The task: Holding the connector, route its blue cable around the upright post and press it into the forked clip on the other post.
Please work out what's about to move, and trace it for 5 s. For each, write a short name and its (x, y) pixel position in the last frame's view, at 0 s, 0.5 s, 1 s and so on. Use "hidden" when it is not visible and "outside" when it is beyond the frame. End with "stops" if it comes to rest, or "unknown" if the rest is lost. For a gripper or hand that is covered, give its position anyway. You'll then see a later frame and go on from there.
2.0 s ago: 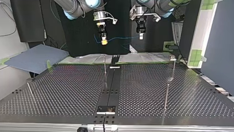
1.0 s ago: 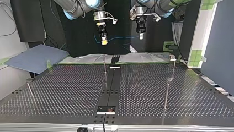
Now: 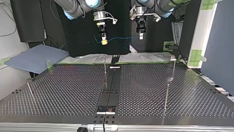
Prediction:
blue cable: (115, 38) (115, 38) (115, 38) (115, 38) (115, 38) (115, 38) (114, 39) (115, 38) (115, 39) (116, 47) (120, 53)
yellow connector: (105, 42) (105, 42) (105, 42) (105, 42) (105, 42) (105, 42) (103, 43) (105, 42) (106, 44) (106, 51) (108, 58)
robot's left gripper: (141, 38) (141, 38) (141, 38) (141, 38) (141, 38) (140, 35) (140, 35) (140, 35) (138, 39) (139, 46) (144, 56)
robot's right gripper: (105, 42) (105, 42) (105, 42) (105, 42) (105, 42) (105, 42) (104, 43) (105, 41) (106, 43) (107, 50) (108, 58)

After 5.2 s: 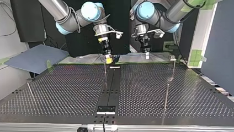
blue cable: (121, 55) (128, 60) (139, 67) (150, 76) (160, 86) (161, 92) (155, 92) (148, 90) (144, 89) (143, 88) (142, 87)
yellow connector: (109, 61) (114, 66) (117, 72) (119, 80) (121, 90) (122, 93) (125, 92) (123, 91) (120, 88) (120, 86) (118, 84)
robot's left gripper: (147, 58) (157, 64) (173, 73) (196, 84) (213, 96) (215, 105) (202, 110) (182, 103) (173, 98) (177, 94) (172, 94)
robot's right gripper: (110, 60) (114, 65) (117, 71) (124, 77) (122, 90) (123, 91) (126, 91) (124, 90) (121, 85) (120, 84) (119, 83)

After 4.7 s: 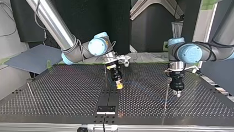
blue cable: (144, 88) (140, 86) (137, 85) (134, 84) (132, 83) (129, 82) (126, 80) (128, 74) (131, 67) (134, 63) (135, 59)
yellow connector: (120, 86) (117, 82) (111, 77) (103, 73) (96, 69) (88, 65) (80, 58) (83, 48) (85, 40) stops
robot's left gripper: (177, 95) (168, 92) stops
robot's right gripper: (120, 84) (117, 81) (112, 75) (105, 71) (97, 67) (89, 64) (81, 58) (84, 47) (86, 37) (88, 36) (89, 39)

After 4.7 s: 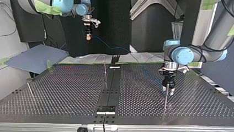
yellow connector: (88, 38) (86, 41) (84, 43) stops
robot's left gripper: (168, 92) (169, 92) (169, 91) (170, 86) (180, 78) (189, 82) (202, 91) (213, 99) (195, 80) (176, 67) (179, 69)
robot's right gripper: (89, 37) (88, 40) (83, 43) (83, 44) (85, 44) stops

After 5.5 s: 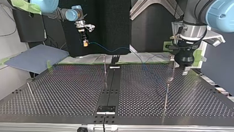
robot's left gripper: (182, 69) (177, 70) (162, 64) (157, 61) (159, 66) (150, 73) (150, 79) (152, 75) (153, 76) (157, 78) (159, 72)

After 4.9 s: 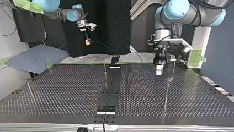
blue cable: (136, 57) (136, 58) (136, 58) (135, 59) (135, 61) (134, 62) (133, 64) (133, 64) (133, 64) (132, 65) (132, 65)
robot's left gripper: (159, 73) (157, 74) (158, 82) (157, 87) (157, 90) (156, 97) (155, 97) (150, 93) (144, 84) (140, 75) (137, 69)

